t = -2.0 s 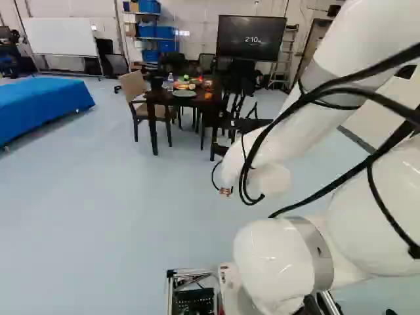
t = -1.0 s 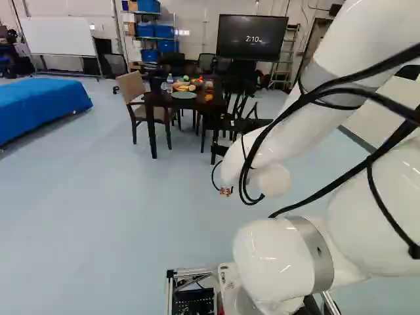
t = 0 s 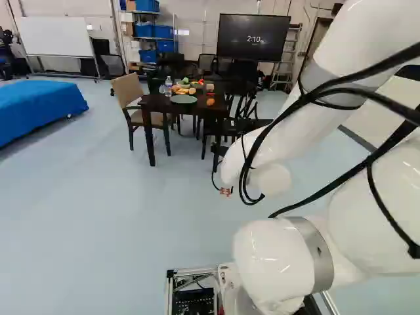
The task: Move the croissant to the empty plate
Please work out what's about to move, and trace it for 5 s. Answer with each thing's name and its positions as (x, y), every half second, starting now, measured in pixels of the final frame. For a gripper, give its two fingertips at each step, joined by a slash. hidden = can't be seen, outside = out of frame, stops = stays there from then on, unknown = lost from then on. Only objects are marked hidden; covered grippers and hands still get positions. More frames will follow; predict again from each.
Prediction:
orange-brown croissant: (211, 102) (212, 105) (215, 109) (219, 113) (224, 117) (224, 121) (219, 126) (215, 132) (216, 137) (217, 142) (217, 142)

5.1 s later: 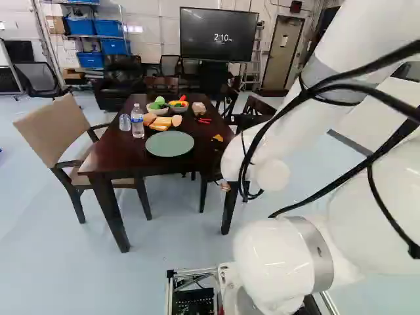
robot's right gripper: (217, 141)/(245, 141) (216, 131)/(243, 131) (214, 133)/(240, 133) (212, 137)/(237, 137) (212, 141)/(237, 140) (212, 144)/(238, 143) (213, 144)/(239, 143) (212, 141)/(238, 140) (209, 136)/(234, 135) stops

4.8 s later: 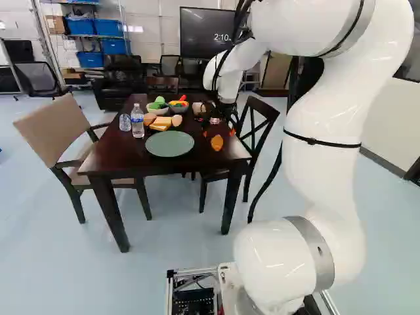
orange-brown croissant: (217, 142) (217, 142) (217, 142) (217, 142) (217, 142) (217, 142) (217, 141) (217, 137) (214, 133) (211, 129) (207, 125)
robot's right gripper: (207, 137)/(231, 136) (207, 139)/(231, 138) (207, 141)/(231, 140) (209, 142)/(228, 142) (211, 143)/(226, 143) (212, 143)/(225, 143) (212, 143)/(224, 143) (213, 139)/(225, 138) (213, 132)/(226, 132) (213, 126)/(226, 126) (204, 126)/(217, 125)

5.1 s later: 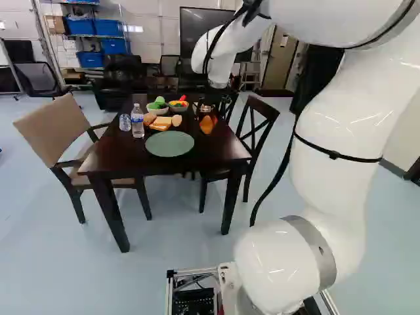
orange-brown croissant: (207, 125) (196, 125) (185, 125) (178, 129) (177, 135) (177, 140) stops
robot's right gripper: (202, 126)/(215, 125) (192, 126)/(205, 125) (181, 126)/(194, 124) (172, 131)/(185, 129) (172, 138)/(185, 135) (171, 141)/(186, 138) (170, 137)/(195, 132) (180, 131)/(205, 127) (191, 125)/(217, 123) (201, 125)/(228, 124) (212, 126)/(238, 125)

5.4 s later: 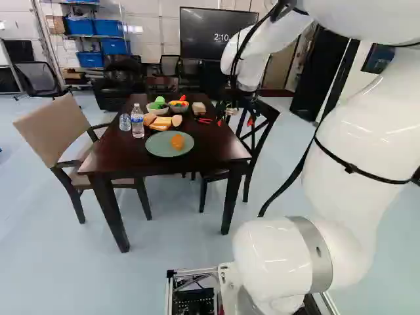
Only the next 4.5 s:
robot's right gripper: (220, 126)/(247, 127) (222, 126)/(249, 127) (222, 127)/(248, 128) (220, 130)/(247, 130) (219, 132)/(245, 133) (218, 136)/(244, 136) (217, 139)/(243, 139) (217, 142)/(244, 142) stops

